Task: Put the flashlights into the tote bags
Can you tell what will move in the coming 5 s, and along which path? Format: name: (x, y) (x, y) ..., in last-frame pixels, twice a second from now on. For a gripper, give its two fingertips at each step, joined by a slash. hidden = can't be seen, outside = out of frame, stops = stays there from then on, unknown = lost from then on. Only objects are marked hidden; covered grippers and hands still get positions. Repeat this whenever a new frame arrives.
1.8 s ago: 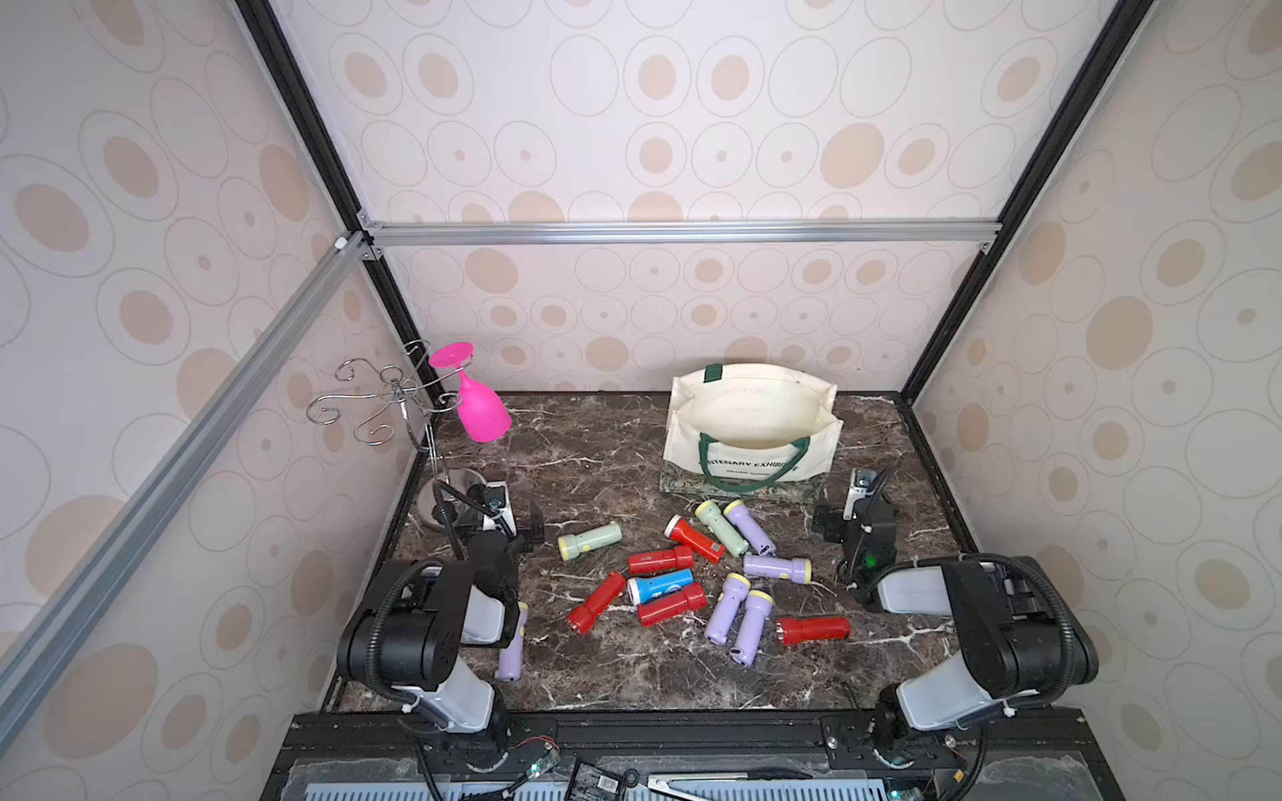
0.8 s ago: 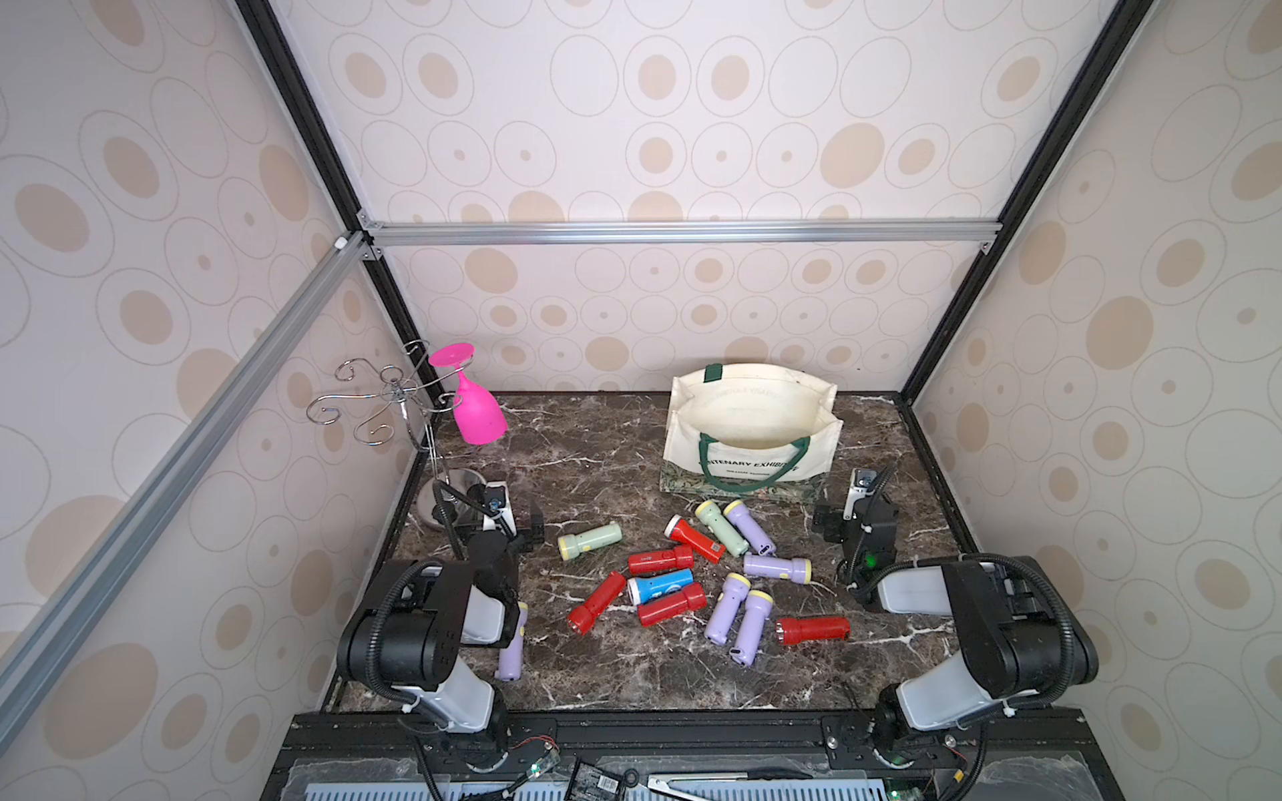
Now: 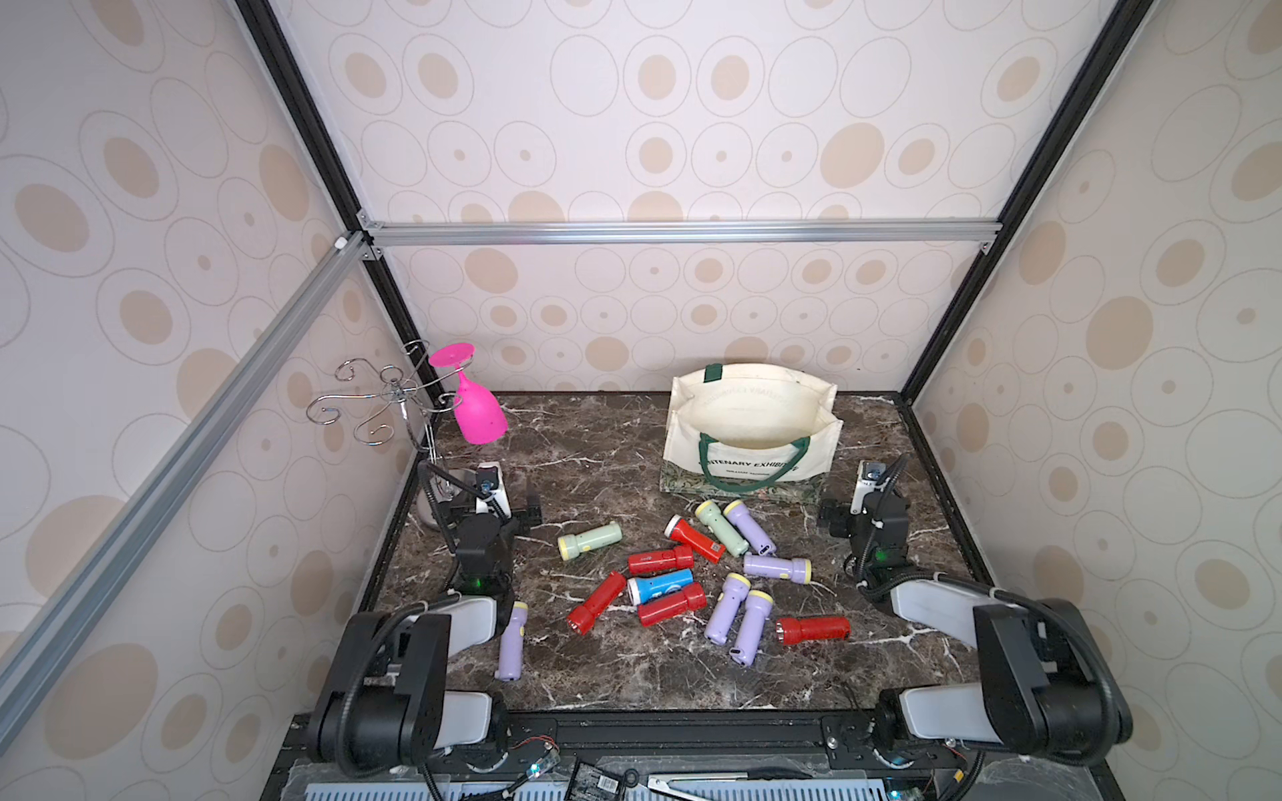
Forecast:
purple flashlight: (513, 641) (513, 641) (513, 641) (513, 641) (513, 641) (515, 640) (526, 635) (536, 630) (540, 627) (541, 625) (546, 606)
left gripper: (533, 491)/(535, 509) (549, 489)/(555, 509) (556, 529)/(562, 552) (560, 566)/(561, 592) (555, 590)/(534, 616) (555, 605)/(518, 630) (555, 608)/(522, 627) (555, 611)/(526, 624) (554, 611)/(528, 621) (554, 609)/(528, 619) (558, 588)/(533, 598)
right gripper: (823, 501)/(823, 521) (863, 467)/(855, 497) (803, 518)/(805, 548) (753, 557)/(764, 588) (742, 550)/(756, 580) (738, 537)/(754, 569) (744, 529)/(760, 561) (748, 522)/(764, 555) (743, 523)/(759, 556) stops

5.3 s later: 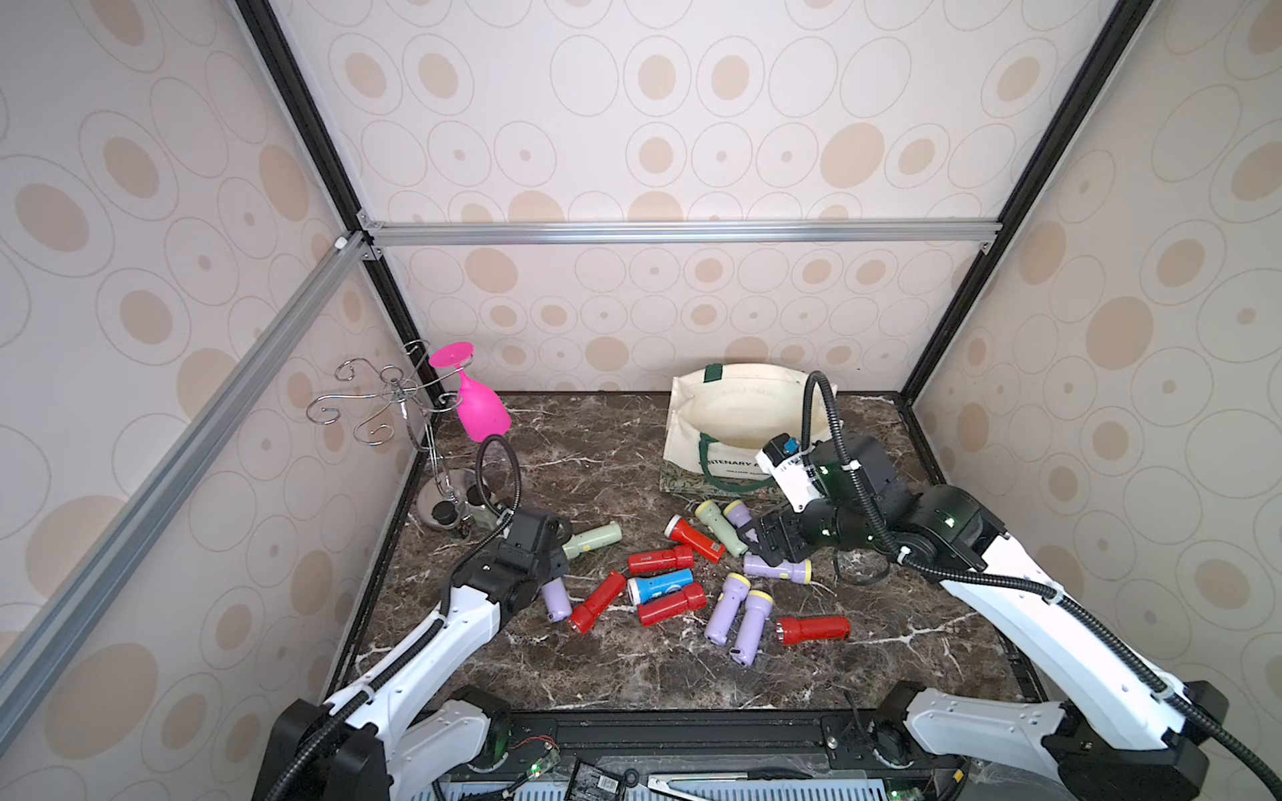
purple flashlight: (551, 585) (621, 528) (681, 503) (708, 498) (715, 497) (746, 461) (762, 415) (763, 403) (761, 411) hidden hidden
left gripper: (563, 563)/(539, 575) (627, 503)/(619, 520) (691, 477)/(685, 497) (718, 472)/(712, 494) (725, 471)/(717, 493) (717, 456)/(709, 494) (698, 471)/(689, 507) (684, 489)/(674, 521) (672, 495)/(663, 527) (664, 493)/(658, 525) (656, 498)/(650, 532)
right gripper: (737, 529)/(753, 561) (703, 529)/(715, 559) (687, 521)/(699, 545) (698, 514)/(706, 534) (705, 511)/(711, 529) (733, 477)/(741, 494) (752, 429)/(762, 445) (752, 413)/(763, 428) (746, 416)/(758, 430) (740, 425)/(754, 440) (736, 421)/(750, 440)

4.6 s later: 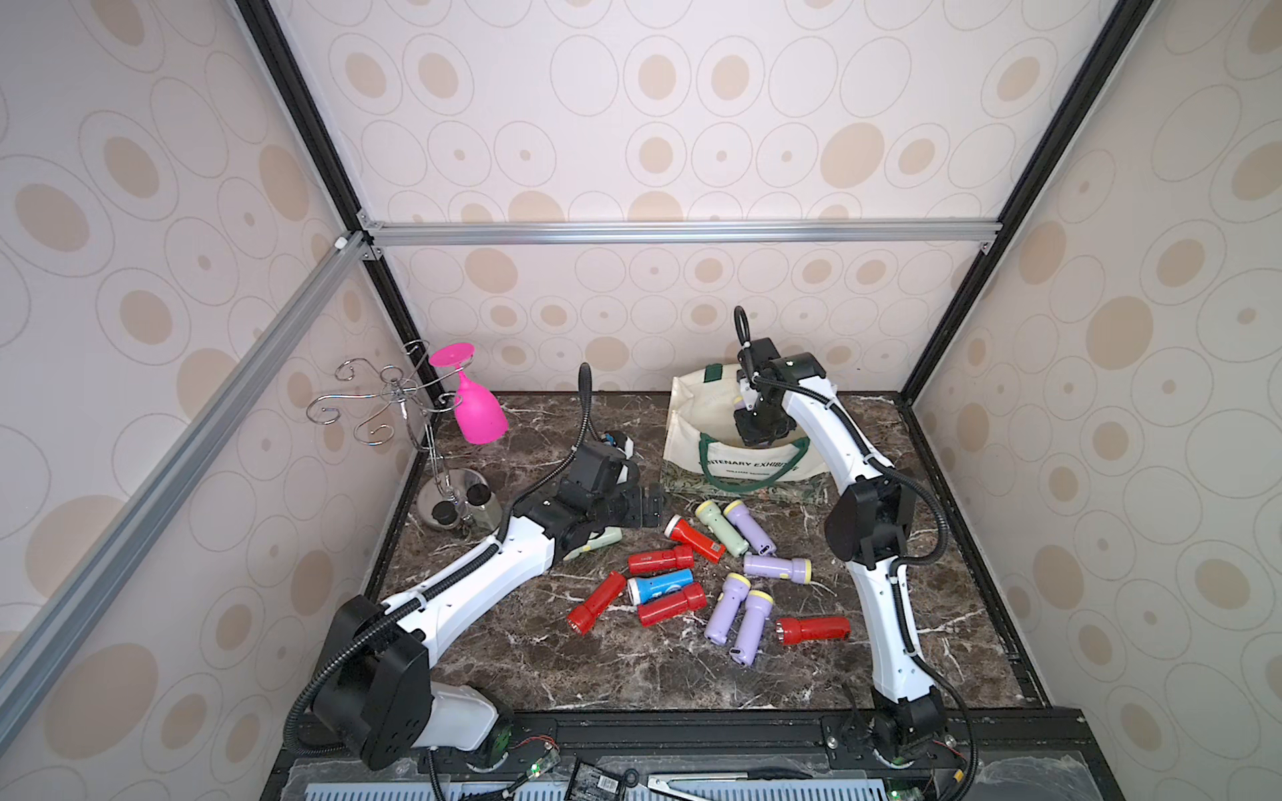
red flashlight: (597, 603) (597, 603) (597, 603) (597, 603) (597, 603) (597, 604) (599, 598) (603, 582) (627, 527) (650, 485) (655, 481)
left gripper: (663, 493)/(657, 525) (654, 500)/(648, 533) (640, 527)/(632, 560) (625, 559)/(613, 590) (615, 581)/(599, 607) (611, 590)/(594, 603) (613, 588)/(589, 596) (617, 571)/(596, 582) (639, 514)/(626, 535) (664, 469)/(654, 493) (667, 464)/(659, 487)
right gripper: (739, 427)/(753, 443) (735, 419)/(749, 440) (722, 410)/(734, 435) (699, 428)/(710, 457) (669, 493)/(681, 523) (688, 525)/(704, 555) (683, 527)/(700, 557) (671, 537)/(686, 567) (648, 534)/(659, 562) (652, 515)/(661, 540) (649, 508)/(659, 529)

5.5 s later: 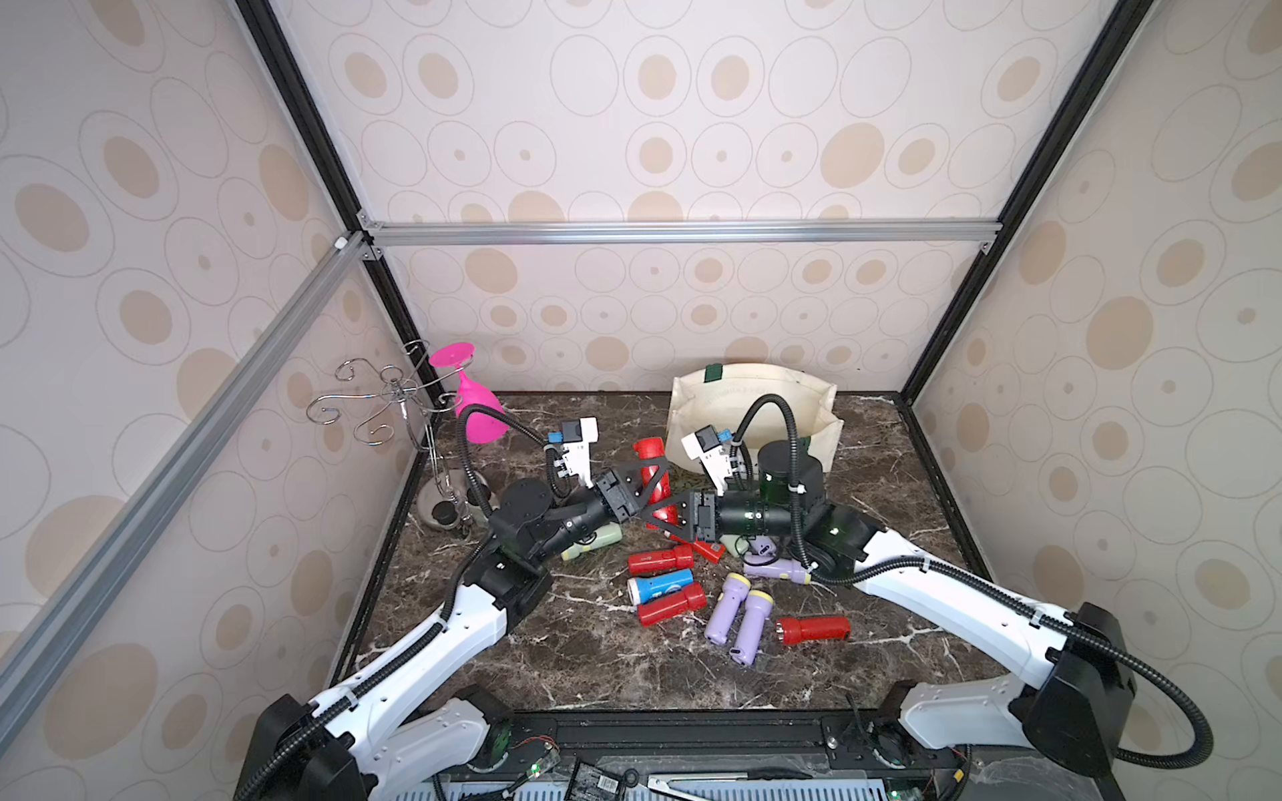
red flashlight: (655, 481) (675, 473) (737, 427) (741, 418) (738, 416) (729, 424) (732, 431) (737, 443) hidden hidden hidden
left gripper: (665, 463)/(657, 487) (671, 459)/(671, 489) (681, 465)/(671, 497) (672, 481)/(665, 512) (666, 497)/(660, 527) (663, 513)/(655, 541) (654, 525)/(646, 553) (650, 538)/(642, 564) (643, 543)/(635, 573) (645, 521)/(631, 549) (649, 519)/(634, 543)
right gripper: (647, 507)/(657, 523) (663, 497)/(671, 513) (717, 451)/(725, 467) (723, 436)/(733, 450) (724, 428)/(734, 442) (718, 431)/(729, 445) (718, 427)/(729, 448) (711, 412)/(719, 442) (701, 398)/(707, 429) (721, 441)/(731, 473) (731, 472)/(746, 504)

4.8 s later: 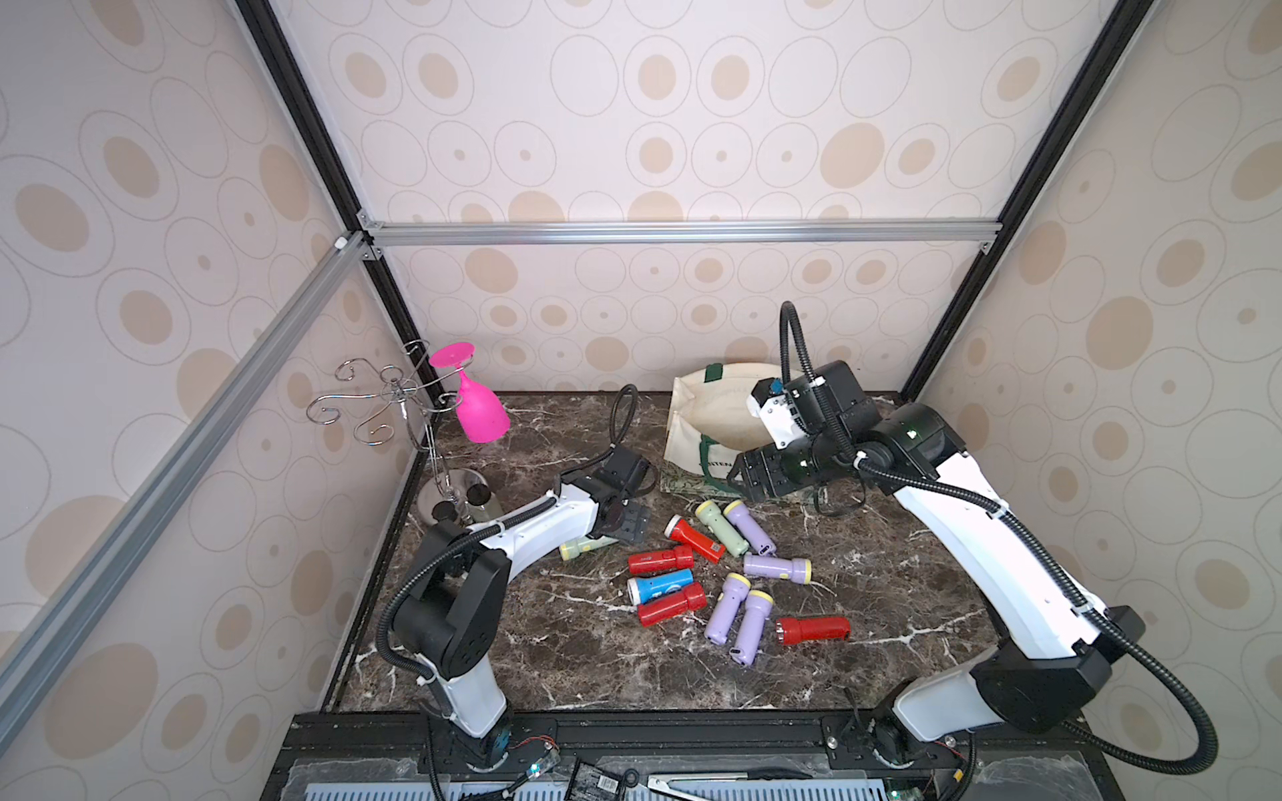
pale green flashlight: (589, 541) (589, 541) (587, 541) (585, 541) (583, 541) (585, 547) (593, 551) (646, 514) (691, 495) (723, 482) (737, 476)
left gripper: (649, 519)/(633, 543) (649, 521)/(635, 545) (637, 523)/(625, 545) (631, 525)/(619, 547) (629, 525)/(617, 549) (619, 535)/(605, 551) (613, 541)/(593, 543) (660, 501)/(646, 516) (705, 480)/(692, 501) (738, 467)/(724, 491) (747, 462)/(733, 486)
right gripper: (729, 467)/(743, 499) (733, 481)/(749, 513) (729, 479)/(745, 511) (731, 479)/(747, 511) (733, 479)/(749, 511) (733, 479)/(749, 511) (731, 483)/(747, 515) (731, 498)/(742, 526) (726, 498)/(735, 524) stops

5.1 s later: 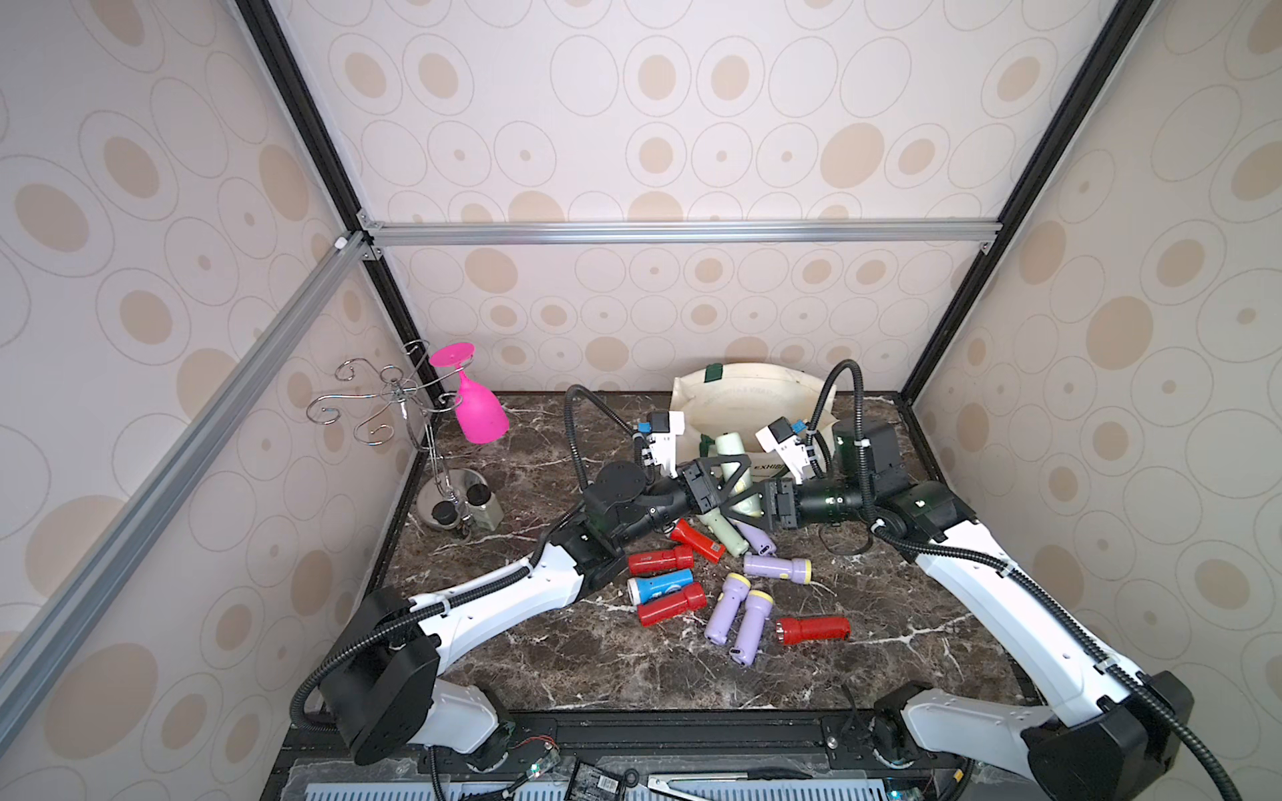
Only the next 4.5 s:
pale green flashlight: (739, 475) (741, 473) (769, 433) (777, 392) (760, 389) (753, 405) hidden hidden hidden hidden
left gripper: (749, 461)/(735, 485) (751, 455)/(737, 489) (741, 465)/(733, 501) (725, 495)/(711, 527) (712, 505)/(701, 537) (694, 524)/(685, 555) (687, 538)/(677, 568) (686, 547)/(675, 577) (686, 546)/(670, 575) (675, 551)/(659, 577)
right gripper: (731, 495)/(737, 515) (731, 495)/(737, 513) (749, 459)/(757, 473) (759, 415)/(771, 429) (746, 410)/(758, 424) (736, 419)/(749, 435) (732, 412)/(741, 438) (741, 402)/(748, 430) (755, 419)/(764, 447) (750, 476)/(764, 504)

